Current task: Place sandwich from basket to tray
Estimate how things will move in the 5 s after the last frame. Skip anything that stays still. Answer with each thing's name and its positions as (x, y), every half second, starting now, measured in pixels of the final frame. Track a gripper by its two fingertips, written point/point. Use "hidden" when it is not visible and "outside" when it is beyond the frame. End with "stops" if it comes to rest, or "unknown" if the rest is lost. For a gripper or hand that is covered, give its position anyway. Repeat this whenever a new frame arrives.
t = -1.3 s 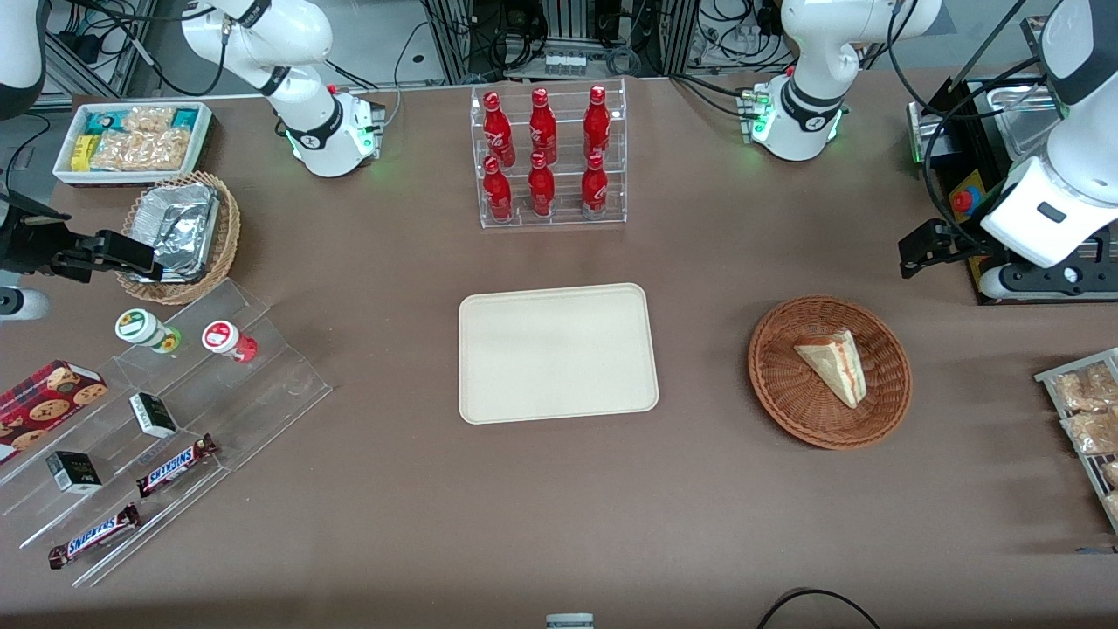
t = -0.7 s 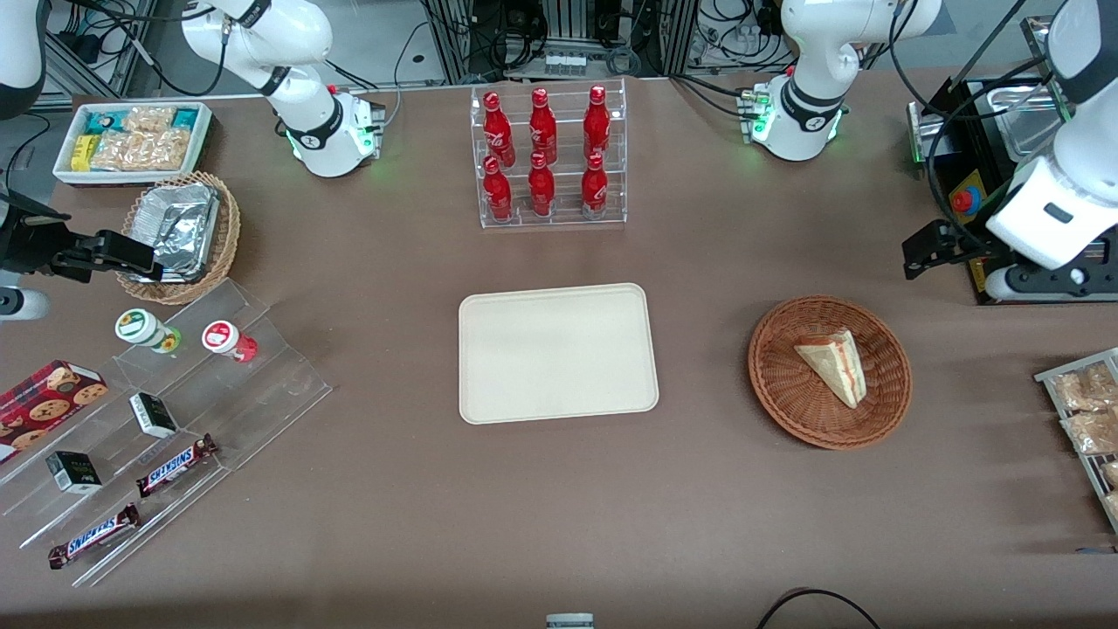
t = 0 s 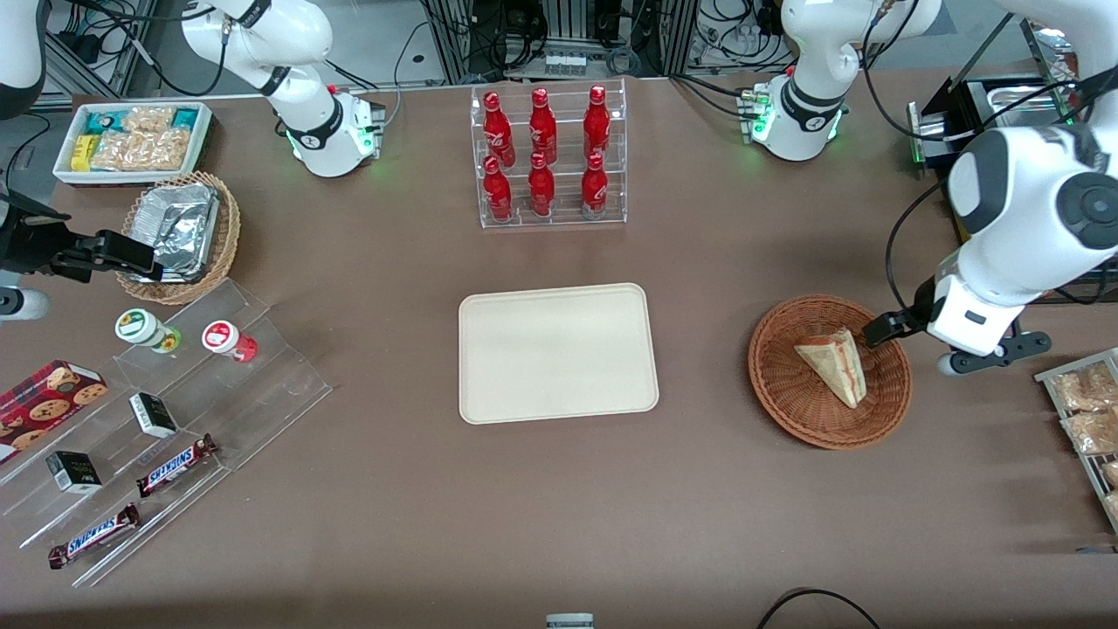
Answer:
triangular sandwich: (835, 365) (835, 365) (835, 365) (835, 365) (832, 366) (793, 364) (690, 358) (606, 355) (580, 352) (564, 348) (559, 344)
gripper: (872, 342)/(925, 327) (845, 356)/(886, 332) (827, 365)/(865, 340) (822, 363)/(852, 343) (833, 358)/(844, 351) (797, 350)/(810, 345) (666, 332)/(680, 329) (598, 330)/(611, 329) (573, 330)/(586, 329) (557, 327)/(569, 327) (550, 327)/(568, 327)

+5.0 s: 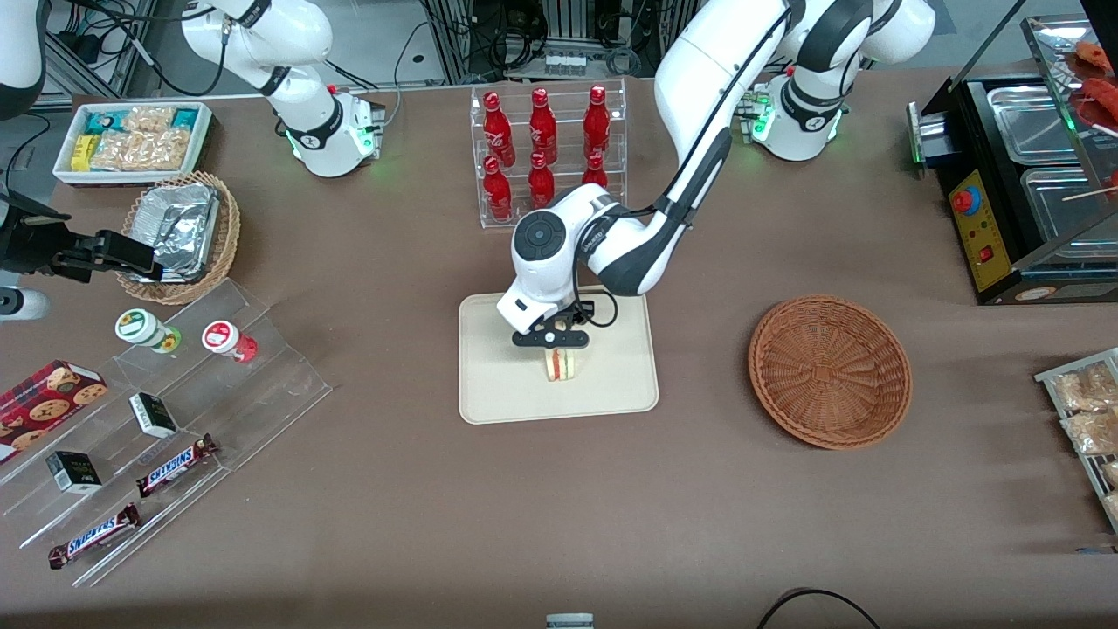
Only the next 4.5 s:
gripper: (548, 327)/(568, 327) (531, 329)/(578, 327) (582, 327)/(637, 316) (700, 323)/(762, 313) (830, 306)/(897, 303) (915, 293)/(983, 290) (952, 277)/(1020, 272) (933, 276)/(1001, 276) (908, 271)/(977, 275) (915, 253)/(987, 255)

